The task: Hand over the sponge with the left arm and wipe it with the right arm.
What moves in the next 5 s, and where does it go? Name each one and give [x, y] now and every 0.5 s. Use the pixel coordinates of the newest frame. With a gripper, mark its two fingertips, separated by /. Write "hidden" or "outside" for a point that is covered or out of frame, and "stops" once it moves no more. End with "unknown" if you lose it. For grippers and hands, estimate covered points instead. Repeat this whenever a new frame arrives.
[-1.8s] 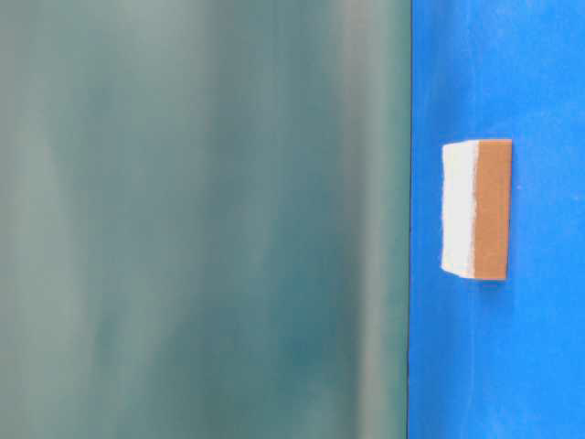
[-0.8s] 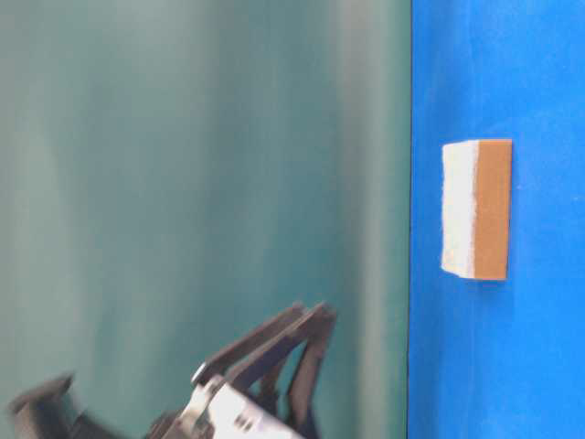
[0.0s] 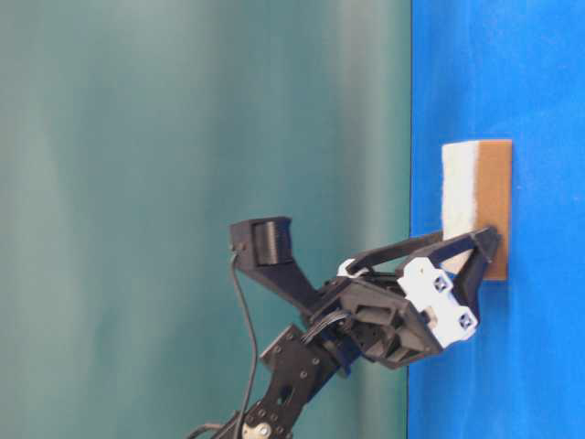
brown and white sponge: [476, 209] [457, 215] [414, 219] [338, 216] [339, 215] [345, 218] [352, 221] [351, 222] [340, 210] [422, 196] [521, 192]
left gripper: [496, 233]/[460, 233] [474, 240]/[453, 241] [431, 245]/[424, 247] [363, 246]/[358, 248] [365, 249]/[361, 250] [367, 251]/[363, 252] [370, 253]/[365, 253] [339, 265]/[327, 260] [249, 325]/[236, 318] [200, 365]/[187, 357] [201, 366]/[186, 359]
right gripper: outside outside outside outside [192, 38]/[181, 42] [275, 112]/[258, 114] [357, 187]/[336, 186] [364, 200]/[352, 198] [347, 186]/[345, 182] [425, 171]/[421, 169] [525, 169]/[520, 168]

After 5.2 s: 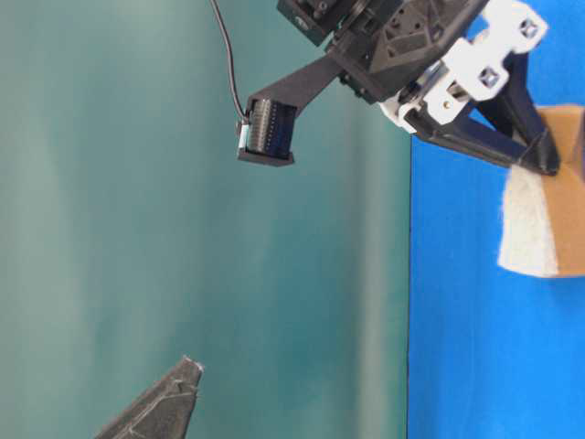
brown and white sponge: [547, 192] [454, 184] [475, 190] [574, 201] [485, 175] [522, 188] [559, 202] [553, 196] [515, 177] stops
right gripper: [554, 171]/[548, 169] [462, 170]/[458, 168] [486, 175]/[482, 172] [583, 178]/[583, 176] [489, 159]/[486, 157] [526, 157]/[524, 156] [563, 155]/[562, 154] [557, 156]/[555, 155] [525, 159]/[512, 157] [540, 159]/[510, 157] [483, 169]/[452, 164]

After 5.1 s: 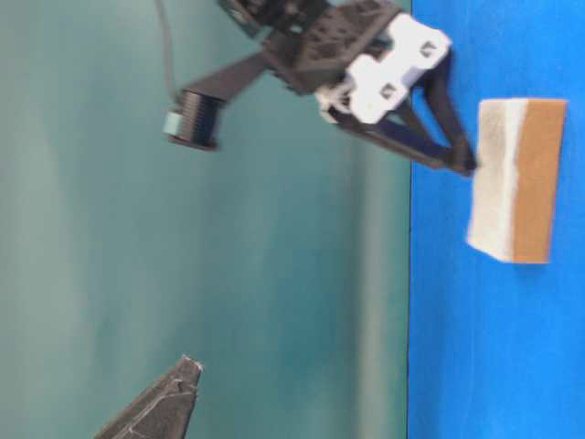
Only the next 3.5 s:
left gripper: [201, 367]/[185, 358] [201, 367]/[185, 358] [193, 381]/[179, 372] [187, 391]/[175, 384] outside outside outside outside
right gripper: [471, 171]/[441, 166] [284, 156]/[269, 158] [248, 131]/[235, 137] [203, 81]/[194, 90] outside outside outside outside

